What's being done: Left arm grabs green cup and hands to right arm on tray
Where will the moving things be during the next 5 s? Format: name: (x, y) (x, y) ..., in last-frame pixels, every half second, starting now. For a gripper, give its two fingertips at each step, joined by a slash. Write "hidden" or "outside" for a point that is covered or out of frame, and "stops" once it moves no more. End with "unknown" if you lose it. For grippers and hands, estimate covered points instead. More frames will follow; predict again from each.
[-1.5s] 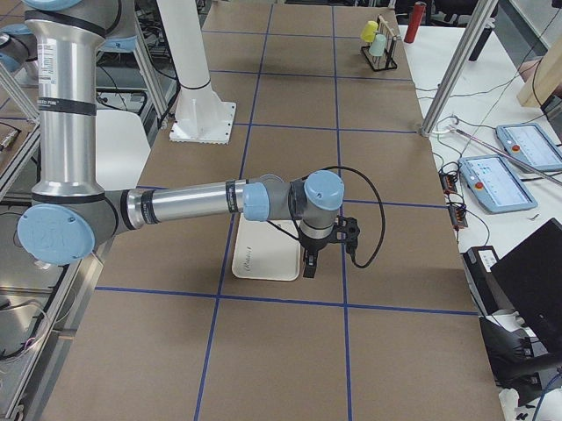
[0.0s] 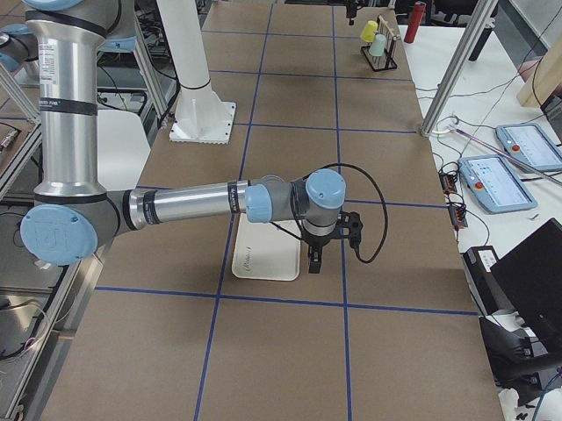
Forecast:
robot's left gripper: (346, 20)/(348, 27) (351, 31)/(354, 39) (361, 36)/(363, 45) (367, 38)/(369, 47) (374, 38)/(377, 47) stops

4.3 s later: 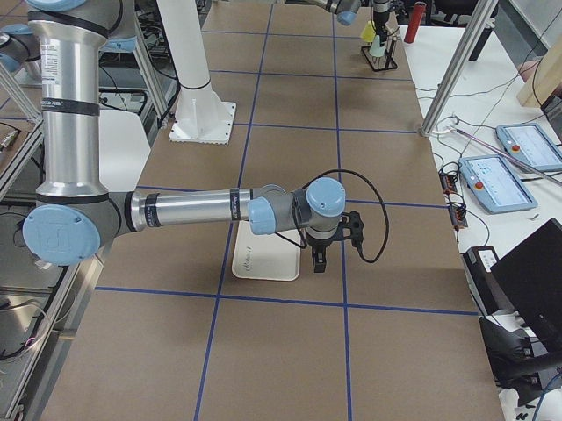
pale green cup: (378, 45) (378, 45) (374, 41) (371, 38) (368, 33) (366, 28) (364, 22) (352, 26) (333, 36) (317, 44) (311, 42)
robot's left gripper: (376, 40)/(380, 48) (377, 40)/(380, 47) (374, 38)/(377, 45) (370, 37)/(373, 43) (368, 28)/(371, 34) (370, 19)/(374, 24) (367, 15)/(371, 20) (349, 24)/(353, 29) (328, 38)/(333, 40) (315, 43)/(322, 42) (309, 41)/(316, 38)
robot's right gripper: (315, 238)/(317, 266) (316, 237)/(318, 265) (316, 236)/(318, 265) (316, 236)/(318, 264) (316, 236)/(318, 264) (316, 236)/(318, 264) (318, 224)/(319, 251) (326, 195)/(326, 220) (332, 164)/(330, 188) (326, 140)/(323, 164) (323, 116)/(319, 141)

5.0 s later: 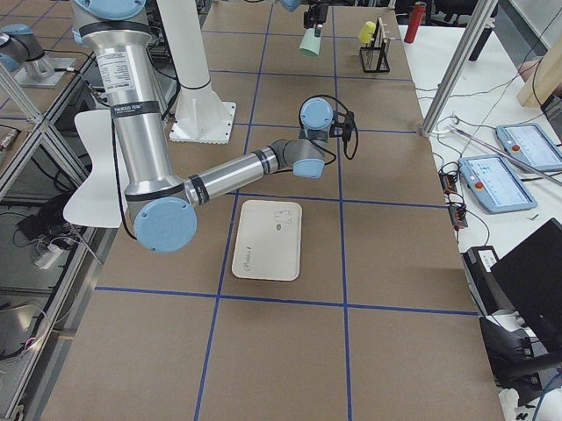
pale green cup: (311, 43) (313, 35) (316, 26) (314, 24) (310, 23) (307, 23) (303, 25) (299, 28) stops
robot's left gripper: (309, 41)/(317, 39) (308, 37)/(316, 31) (312, 29)/(322, 19) (309, 24)/(321, 13) (303, 26)/(316, 15) (302, 27)/(315, 15) (298, 31)/(311, 19) (295, 33)/(308, 22) (294, 34)/(307, 23) (294, 34)/(307, 24) (291, 34)/(308, 19)
robot's right gripper: (323, 117)/(319, 142) (321, 87)/(316, 113) (311, 61)/(304, 85) (306, 44)/(298, 66) (306, 34)/(298, 56) (305, 33)/(296, 53) (303, 31)/(296, 50) (301, 33)/(297, 44) (300, 34)/(297, 43) (299, 35)/(297, 42) (298, 38)/(297, 39)

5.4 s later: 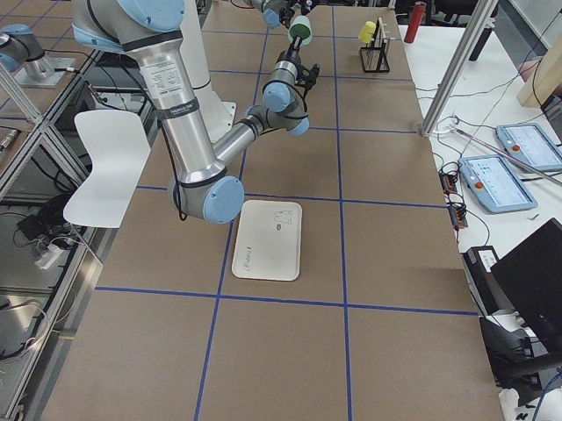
pale green cup: (300, 31) (298, 52) (300, 92) (303, 134) (306, 176) (291, 203) (273, 228) (268, 232) stops
robot's left gripper: (289, 29)/(307, 13) (301, 24)/(317, 8) (314, 23)/(327, 12) (326, 20)/(335, 13) (331, 16)/(338, 12) stops
robot's right gripper: (298, 39)/(298, 40) (296, 59)/(296, 60) (298, 98)/(298, 99) (304, 142)/(304, 143) (307, 183)/(307, 184) (290, 219)/(290, 220) (271, 234)/(271, 235) (267, 239)/(266, 240) (266, 243)/(266, 244) (267, 238)/(265, 246) (275, 222)/(269, 246)

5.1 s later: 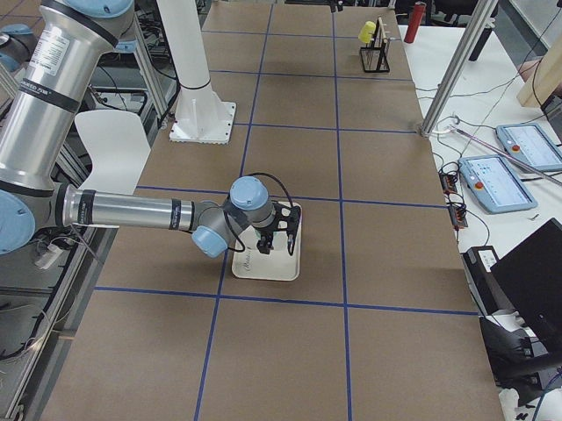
robot's left gripper: (333, 14)/(339, 14) (335, 4)/(337, 9) outside/(320, 7) outside outside stops
robot's right gripper: (278, 222)/(271, 248) (291, 228)/(287, 255) (307, 235)/(306, 264) (312, 235)/(314, 263) (312, 233)/(314, 260) (314, 235)/(317, 264) (316, 238)/(319, 266) stops

